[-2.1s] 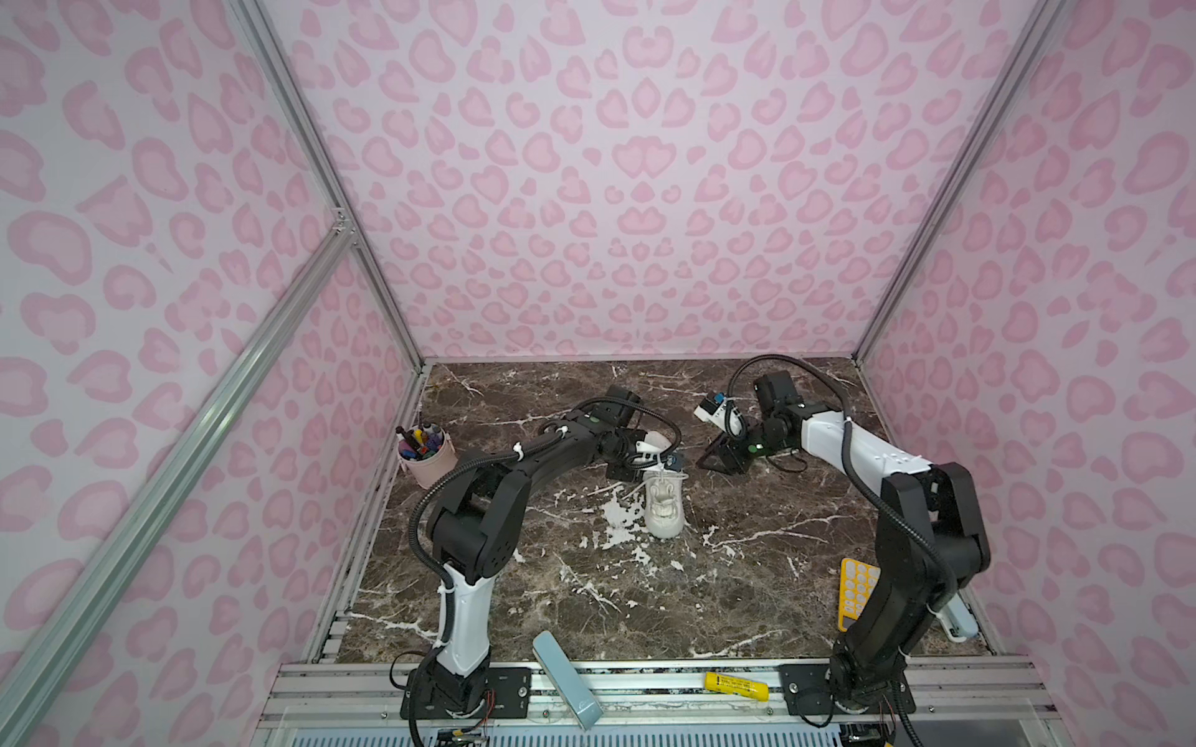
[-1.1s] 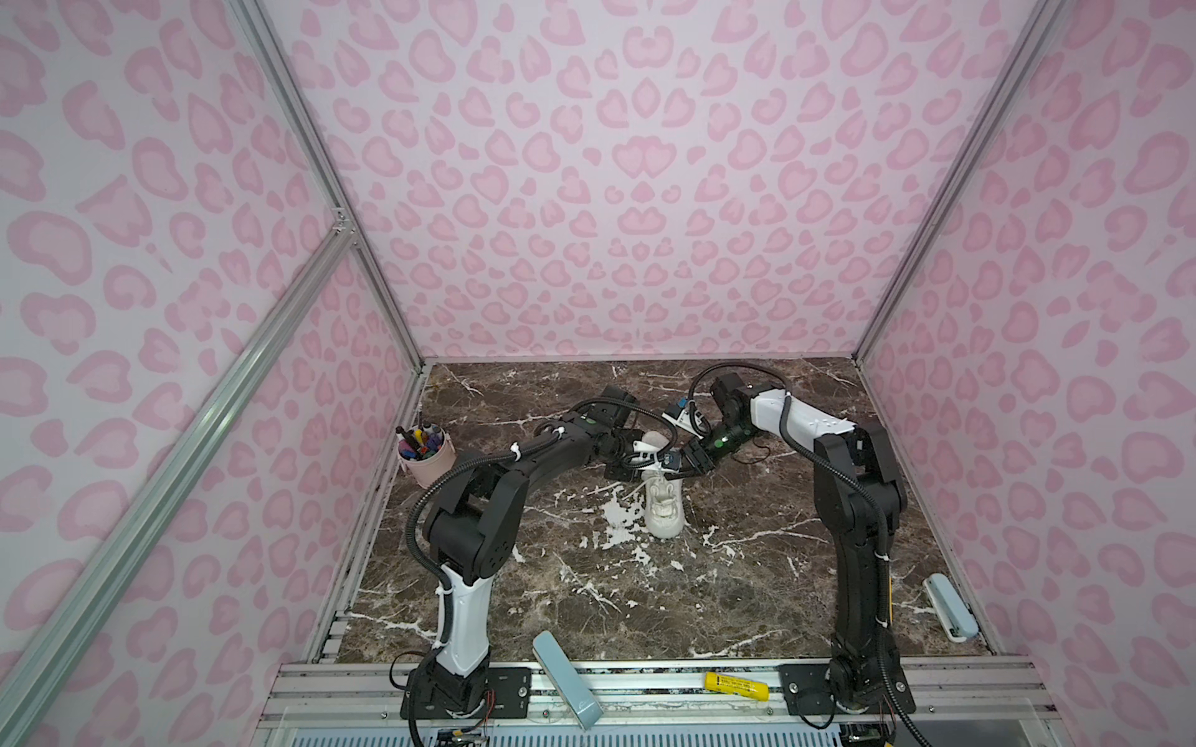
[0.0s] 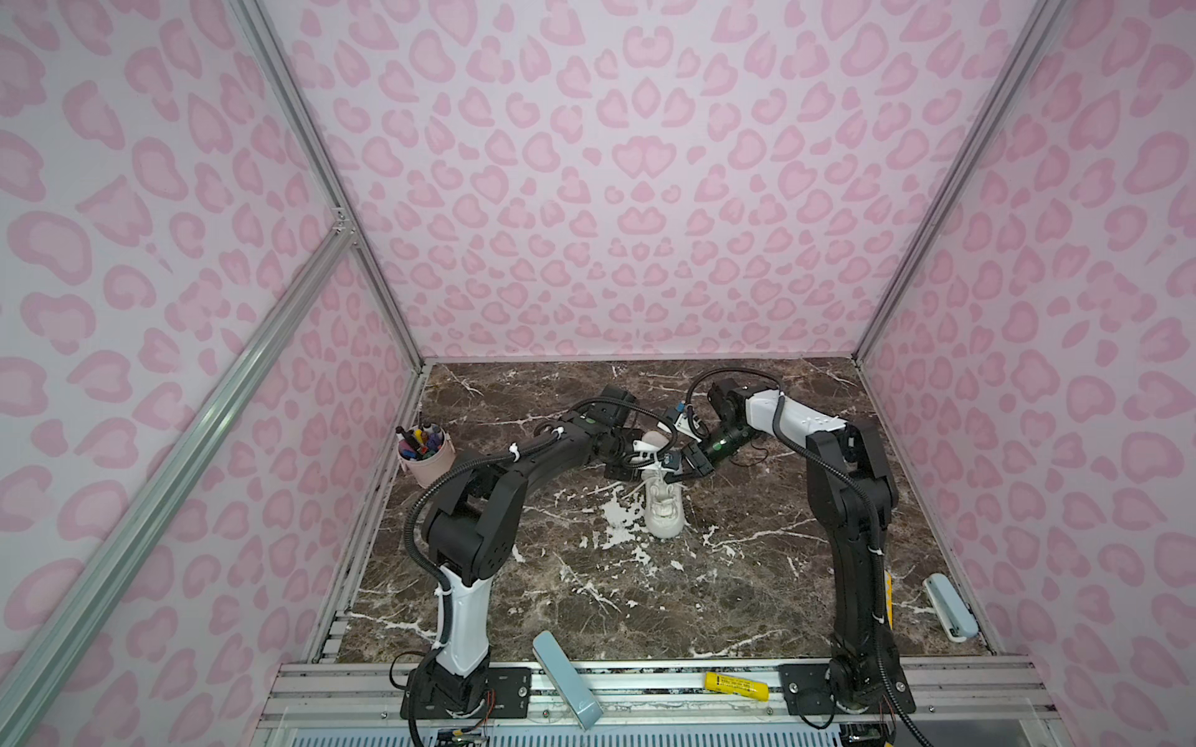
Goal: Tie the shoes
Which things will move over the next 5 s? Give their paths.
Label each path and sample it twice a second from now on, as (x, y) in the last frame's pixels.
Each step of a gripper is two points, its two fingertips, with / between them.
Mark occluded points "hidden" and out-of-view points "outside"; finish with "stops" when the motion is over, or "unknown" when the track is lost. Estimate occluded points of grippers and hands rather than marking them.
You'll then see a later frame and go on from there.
robot's right gripper: (666, 481)/(669, 478) (666, 480)/(667, 479) (669, 477)/(669, 477) (674, 477)/(674, 477) (680, 481)/(680, 481) (687, 484)/(687, 484) stops

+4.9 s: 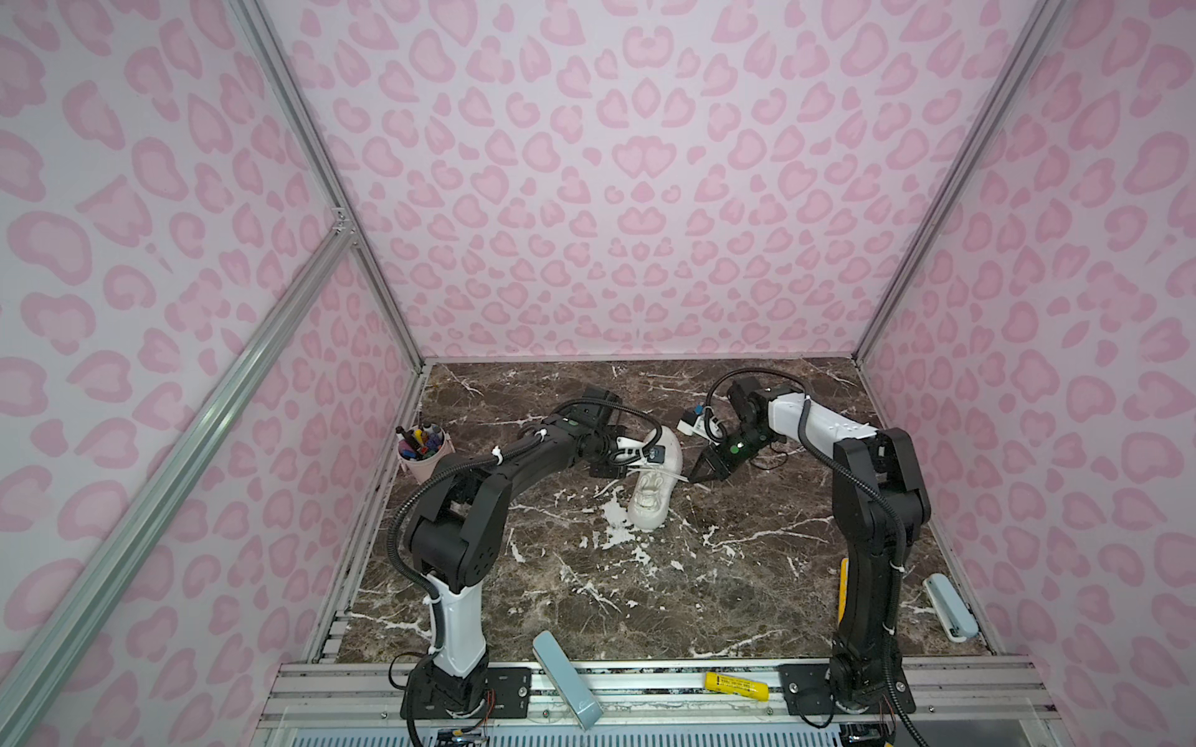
robot's left gripper: (629, 458)/(629, 459) (629, 460)/(629, 461) (627, 461)/(627, 462) (626, 460)/(625, 461) (624, 459)/(624, 460) (624, 458)/(624, 459) (622, 456)/(622, 468) (603, 444)/(606, 471) (596, 465)/(605, 485) (600, 474)/(607, 489) (604, 471)/(605, 473)
robot's right gripper: (693, 482)/(693, 482) (695, 482)/(695, 482) (695, 482)/(695, 482) (696, 483)/(696, 483) (695, 483)/(696, 483) (695, 483)/(695, 482) (690, 481)/(691, 481) (693, 479)/(700, 474) (704, 467)/(712, 462) stops

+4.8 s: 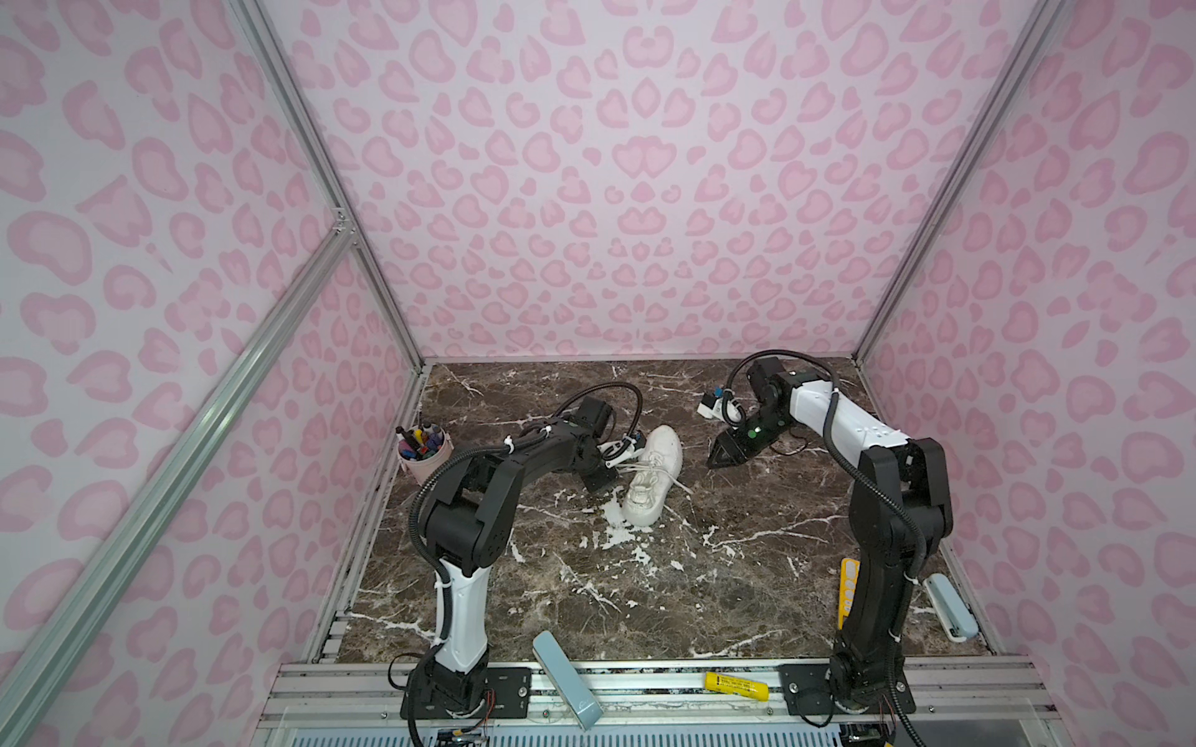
robot's left gripper: (606, 475)/(610, 482) (601, 457)/(601, 458) (657, 432)/(657, 433) (700, 430)/(704, 460) (626, 462)/(645, 481) (603, 474)/(627, 487) (624, 483)/(647, 497) (598, 475)/(622, 488) (604, 492)/(627, 505) (619, 494)/(643, 505) (612, 487)/(631, 490)
robot's right gripper: (709, 466)/(717, 461) (710, 464)/(718, 460) (723, 457)/(731, 455) (739, 450)/(749, 449) (729, 449)/(741, 449) (731, 451)/(743, 450) (732, 455)/(744, 455) (732, 463)/(744, 463) stops

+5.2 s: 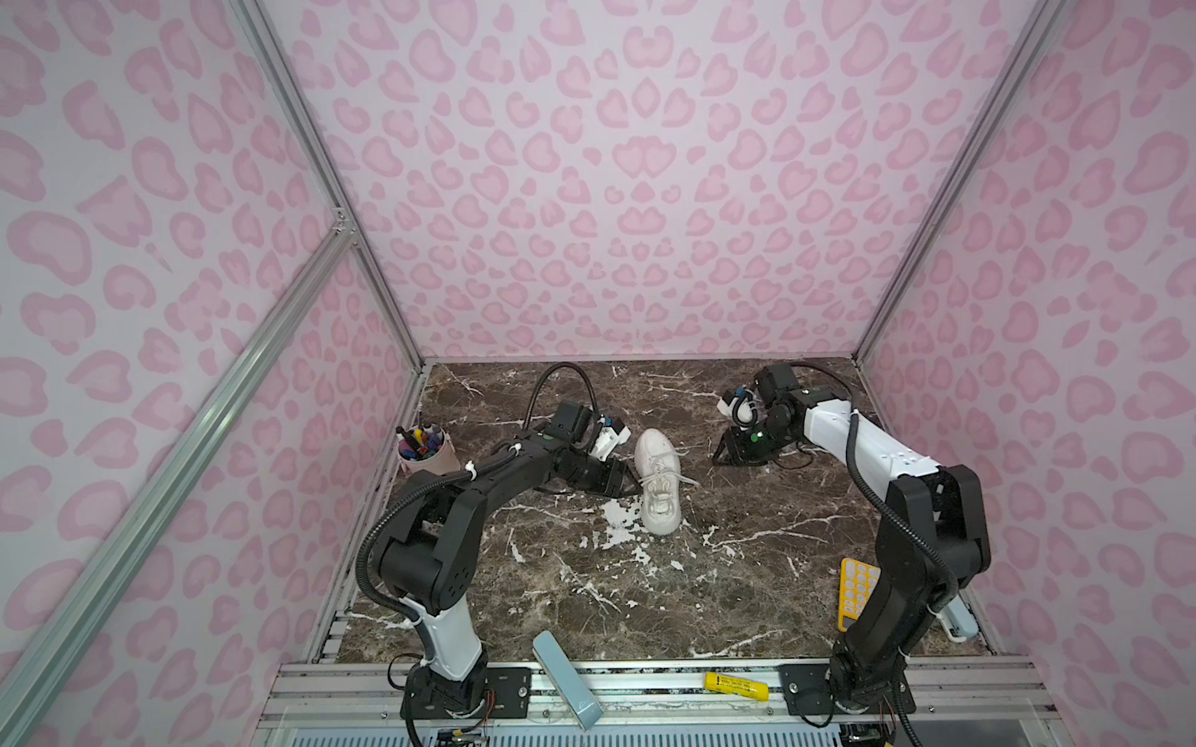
robot's left gripper: (625, 489)/(641, 491) (637, 486)/(648, 487) (642, 490)/(643, 490) (641, 488)/(642, 489) (639, 488)/(640, 488) (628, 492)/(629, 492) (610, 502)/(611, 502) (605, 502)/(618, 504) (602, 482)/(618, 487) (610, 466)/(623, 478) (626, 461)/(636, 477)
robot's right gripper: (713, 463)/(725, 462) (703, 457)/(714, 456) (675, 458)/(686, 456) (650, 472)/(660, 467) (655, 476)/(665, 470) (656, 475)/(667, 469) (657, 475)/(667, 469) (661, 461)/(674, 456) (671, 446)/(685, 444) (676, 447)/(688, 445) (692, 458)/(704, 455)

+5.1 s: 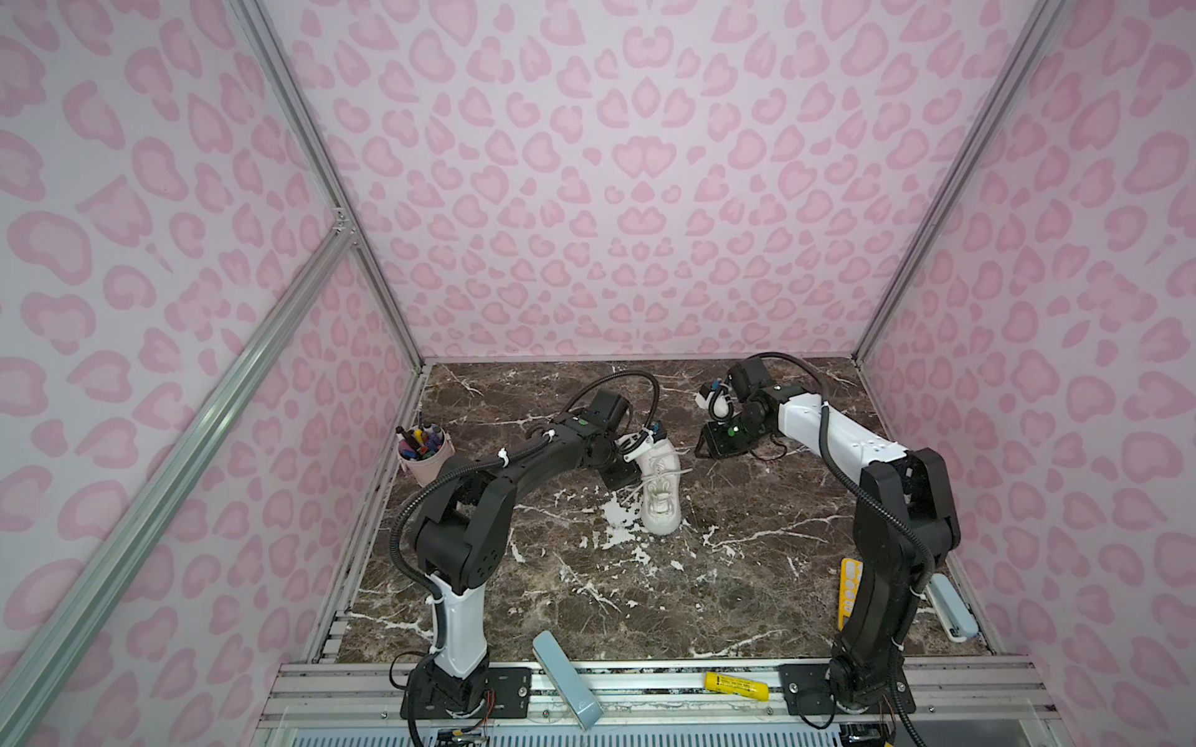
robot's right gripper: (695, 455)/(707, 453) (704, 459)/(716, 457) (706, 461)/(717, 459) (707, 461)/(718, 459) (708, 462)/(720, 460) (709, 462)/(721, 460) (710, 462)/(722, 459) (710, 462)/(721, 460) (710, 463)/(722, 461) (693, 466)/(704, 462) (675, 455)/(683, 449)

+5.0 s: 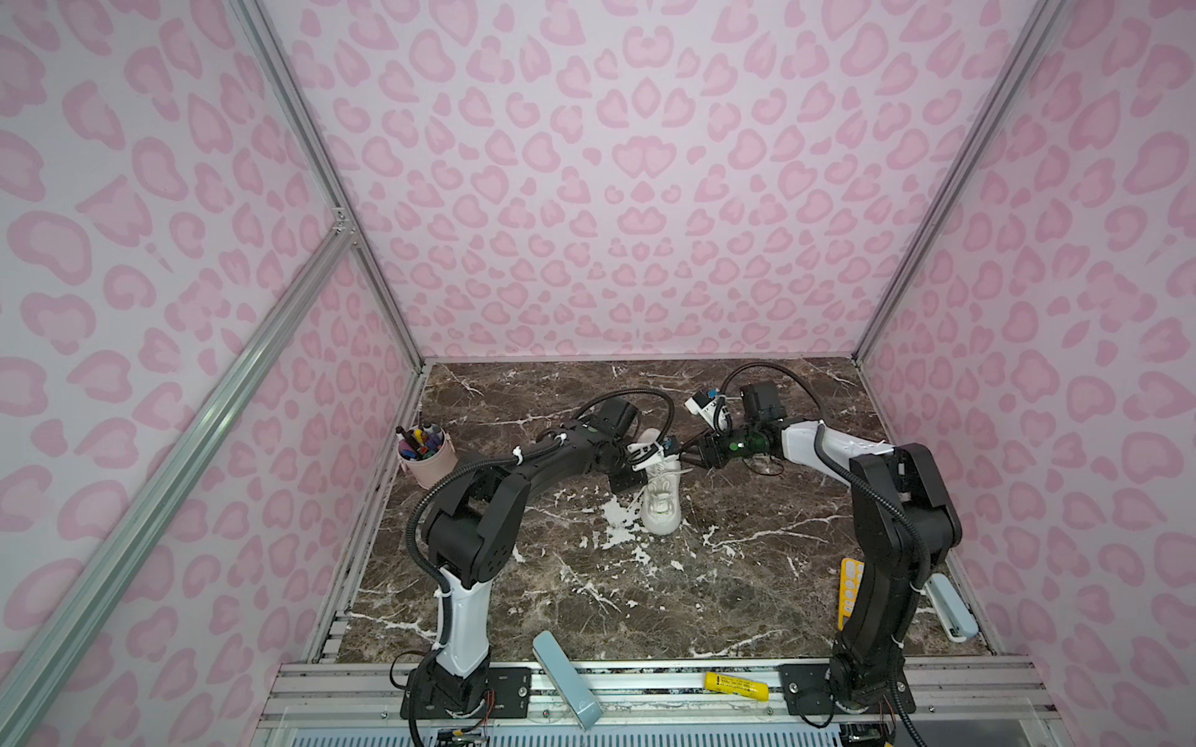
robot's right gripper: (674, 456)/(682, 449) (663, 469)/(669, 463) (661, 474)/(664, 470) (663, 475)/(665, 474) (663, 478)/(664, 478) (669, 475)/(669, 475) (671, 473)/(671, 473) (669, 472)/(669, 472) (672, 475)/(672, 475) stops

